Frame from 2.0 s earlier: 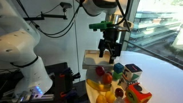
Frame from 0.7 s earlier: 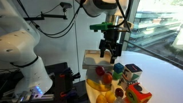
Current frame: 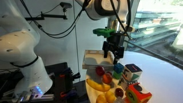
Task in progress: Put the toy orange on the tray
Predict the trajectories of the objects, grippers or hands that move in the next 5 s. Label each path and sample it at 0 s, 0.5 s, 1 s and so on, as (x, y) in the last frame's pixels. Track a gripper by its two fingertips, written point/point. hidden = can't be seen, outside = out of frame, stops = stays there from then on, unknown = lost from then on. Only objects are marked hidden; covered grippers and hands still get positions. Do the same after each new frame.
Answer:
gripper: (114, 65)/(105, 58) (115, 65)/(108, 59) (115, 67)/(108, 60) (114, 68)/(108, 61) (112, 71)/(106, 63) (111, 74)/(105, 66) (109, 78)/(104, 69) (109, 80)/(103, 72) (111, 82)/(105, 73) (111, 82)/(105, 74) (110, 83)/(105, 75)

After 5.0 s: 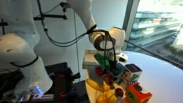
toy orange: (109, 80) (109, 80) (109, 80) (110, 79) (110, 77) (111, 72) (111, 65) (110, 62) (109, 61) stops
gripper: (110, 83)/(105, 75) (112, 83)/(106, 74) (114, 83)/(108, 75) (114, 83)/(109, 76) (114, 81)/(109, 75) (115, 76)/(110, 70) (115, 68)/(110, 63) (115, 62)/(110, 58) (112, 63)/(108, 59) (111, 64)/(107, 60) (111, 64)/(106, 59)

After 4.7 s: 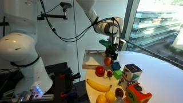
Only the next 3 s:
gripper: (111, 64)/(107, 60) (111, 64)/(106, 59) (111, 65)/(106, 60) (113, 64)/(108, 59) (113, 62)/(108, 56) (108, 61)/(103, 55) (103, 57)/(99, 51)

